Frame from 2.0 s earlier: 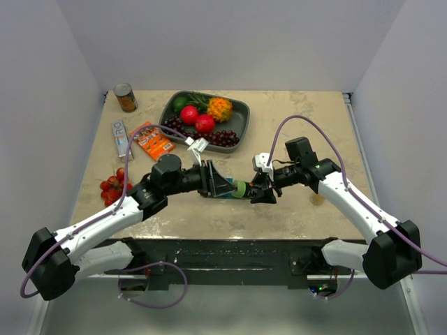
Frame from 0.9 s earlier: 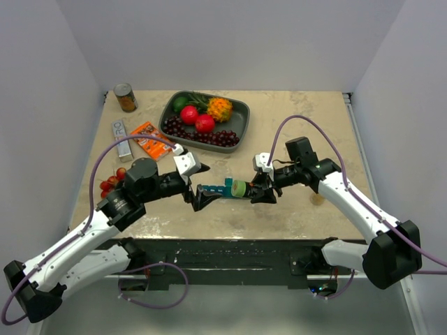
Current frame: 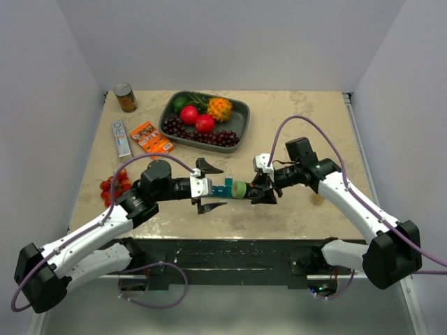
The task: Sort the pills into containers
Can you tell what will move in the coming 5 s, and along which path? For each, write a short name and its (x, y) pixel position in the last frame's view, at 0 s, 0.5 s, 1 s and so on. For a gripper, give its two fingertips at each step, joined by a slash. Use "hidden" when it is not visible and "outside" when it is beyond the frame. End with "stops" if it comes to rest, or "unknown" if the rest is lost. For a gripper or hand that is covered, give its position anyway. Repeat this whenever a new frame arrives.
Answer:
robot's left gripper: (223, 172)/(227, 202) (228, 174)/(229, 202) (238, 177)/(239, 201) (239, 184)/(241, 197) (236, 190)/(244, 189) (228, 187)/(241, 189) (215, 186)/(221, 212) (226, 178)/(230, 206) (229, 178)/(232, 206) (233, 176)/(235, 204) (240, 177)/(241, 200)

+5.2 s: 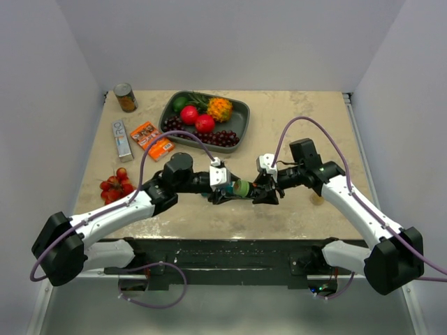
green bottle cap: (241, 188) (242, 185) (244, 183) (240, 182) (226, 181) (205, 183) (191, 191) hidden hidden hidden (172, 202)
robot's left gripper: (240, 181)/(241, 196) (237, 184)/(244, 189) (238, 187)/(247, 183) (236, 183)/(242, 177) (222, 181)/(228, 176) (200, 187)/(210, 185) (177, 194)/(188, 192) (165, 199)/(177, 197) (163, 199)/(176, 197) (164, 199)/(176, 197) (159, 200)/(179, 195)

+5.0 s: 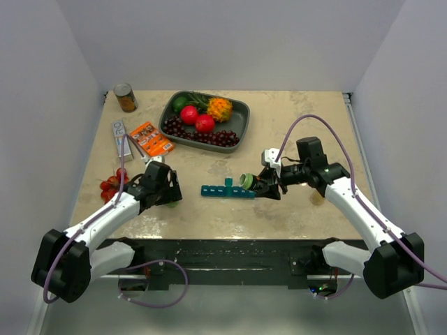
green pill bottle: (255, 184) (256, 183) (257, 180) (257, 175) (278, 126) (288, 102) (274, 135) (258, 175) (263, 174) stops
robot's left gripper: (159, 199)/(179, 195) (169, 188)/(189, 189) (179, 183)/(197, 187) (195, 173)/(207, 178) (200, 170)/(210, 176) (200, 169)/(209, 177) (197, 176)/(209, 189) (205, 187)/(210, 210) (209, 177)/(212, 200) (211, 186)/(214, 199) (211, 192)/(218, 200)
robot's right gripper: (255, 194)/(256, 180) (256, 193)/(256, 180) (257, 192)/(257, 179) (257, 185)/(258, 171) (263, 150)/(267, 135) (275, 135)/(277, 117) (260, 151)/(262, 136) (260, 185)/(261, 172) (263, 185)/(265, 172) stops

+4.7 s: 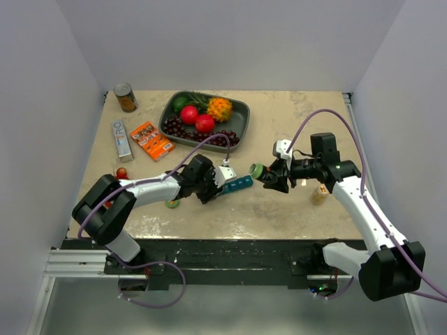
green pill bottle: (264, 174) (266, 178) (259, 193) (251, 194) (247, 193) (245, 192) (244, 191) stops
teal weekly pill organizer: (228, 188) (230, 193) (234, 197) (231, 197) stops
robot's left gripper: (210, 188)/(215, 197) (213, 198)/(221, 205) (211, 202)/(225, 215) (195, 189)/(214, 203) (171, 176)/(194, 186) (165, 173)/(189, 181) stops
robot's right gripper: (264, 185)/(266, 171) (267, 187)/(269, 174) (263, 202)/(262, 190) (257, 203)/(255, 191) (254, 202)/(253, 190) stops

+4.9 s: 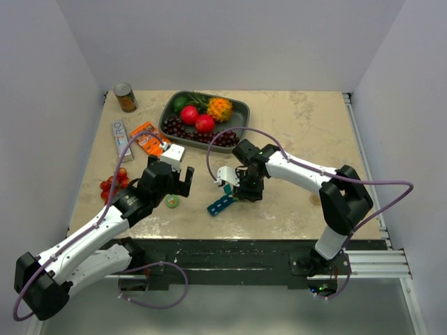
green pill bottle: (242, 191) (241, 191) (241, 191) (241, 191) (241, 190) (239, 187) (240, 183) (249, 181) (252, 181) stops
robot's left gripper: (164, 171)/(189, 179) (164, 171)/(189, 179) (164, 171)/(189, 179) (164, 171)/(189, 179) (164, 170)/(188, 179) (168, 175)/(192, 180) (166, 187)/(189, 184) (163, 203)/(186, 199) (163, 202)/(183, 200) (167, 200)/(180, 199) (186, 188)/(198, 187)
robot's right gripper: (253, 200)/(252, 187) (253, 199)/(252, 187) (251, 201)/(250, 188) (250, 200)/(250, 188) (251, 201)/(251, 189) (247, 198)/(247, 185) (235, 191)/(233, 176) (249, 191)/(249, 175) stops

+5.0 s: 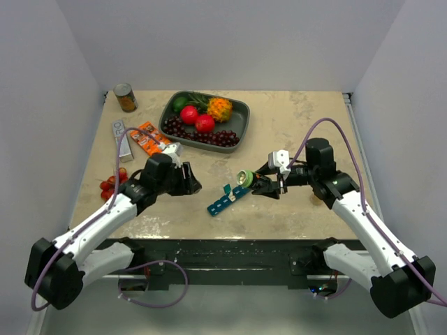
green bottle cap: hidden (229, 181) (235, 179) (238, 176) (242, 173) (247, 172) (249, 173) (248, 175) stops
robot's left gripper: (188, 186)/(200, 186) (218, 180)/(225, 182) (233, 179)/(239, 180) (236, 175)/(242, 176) (240, 173)/(246, 174) (243, 171)/(250, 172) (245, 172)/(253, 173) (246, 175)/(252, 181) (244, 172)/(250, 182) (243, 172)/(250, 183) (239, 173)/(249, 189)

